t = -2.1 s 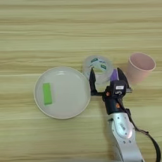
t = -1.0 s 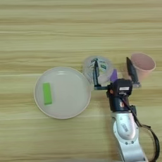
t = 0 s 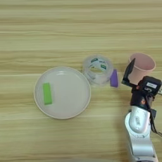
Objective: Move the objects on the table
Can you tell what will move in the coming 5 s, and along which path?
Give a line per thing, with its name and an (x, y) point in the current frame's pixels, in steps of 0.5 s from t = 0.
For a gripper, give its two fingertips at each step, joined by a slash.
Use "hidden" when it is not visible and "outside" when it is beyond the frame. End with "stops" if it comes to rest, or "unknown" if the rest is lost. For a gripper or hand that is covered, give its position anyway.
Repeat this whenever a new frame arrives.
pink cup: (140, 68) (140, 68) (140, 68) (141, 68) (142, 67) (124, 65) (92, 67) (74, 79) (74, 79) (73, 80) (73, 81)
white plate: (62, 93) (62, 93) (62, 93) (62, 93) (62, 93) (62, 93) (62, 93) (62, 91) (61, 90) (58, 92) (56, 93)
green block: (47, 94) (47, 94) (47, 94) (47, 94) (47, 94) (47, 94) (47, 94) (47, 92) (48, 93) (51, 101) (52, 104)
black robot gripper: (135, 58)/(161, 68) (128, 62)/(157, 71) (124, 65)/(152, 72) (125, 65)/(151, 71) (127, 64)/(152, 70) (108, 64)/(133, 66) (76, 70)/(101, 65) (58, 86)/(81, 77) (57, 87)/(79, 78) (59, 85)/(82, 74) (61, 83)/(85, 70)

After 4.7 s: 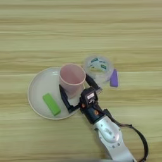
black robot gripper: (59, 85)/(83, 72) (62, 81)/(86, 68) (63, 83)/(87, 68) (62, 88)/(85, 72) (63, 95)/(84, 77) (65, 100)/(85, 80) (81, 103)/(99, 82) (104, 89)/(126, 74) (115, 74)/(140, 70) (109, 79)/(133, 73) (107, 78)/(130, 73)

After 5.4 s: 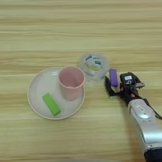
clear tape roll: (94, 67) (93, 67) (93, 67) (93, 67) (93, 67) (93, 67) (93, 67) (93, 67) (93, 67) (93, 67) (99, 71)
purple block: (114, 78) (114, 78) (114, 77) (118, 76) (126, 75) (127, 75) stops
black robot gripper: (106, 75)/(128, 72) (105, 75)/(122, 73) (107, 75)/(118, 73) (114, 74)/(121, 72) (121, 72)/(129, 71) (121, 73)/(133, 71) (114, 66)/(131, 64) (97, 48)/(119, 43) (95, 57)/(115, 45) (95, 60)/(114, 46) (99, 63)/(116, 46)

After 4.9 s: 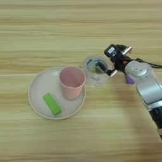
pink cup: (72, 83) (72, 83) (72, 83) (72, 83) (72, 83) (72, 83) (72, 83) (72, 83) (71, 82) (69, 81) (70, 80)
clear tape roll: (97, 71) (107, 74) (109, 77) (107, 78) stops
black robot gripper: (97, 62)/(114, 46) (106, 67)/(122, 49) (106, 69)/(125, 53) (100, 63)/(122, 53) (100, 75)/(121, 64) (92, 98)/(110, 81) (78, 104)/(94, 82) (70, 102)/(85, 79) (65, 97)/(81, 75) (62, 96)/(79, 75) (62, 94)/(79, 74)

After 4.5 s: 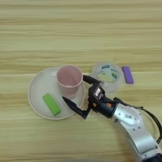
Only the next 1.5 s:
black robot gripper: (62, 96)/(79, 75) (62, 94)/(79, 74) (62, 92)/(79, 74) (61, 90)/(79, 73)

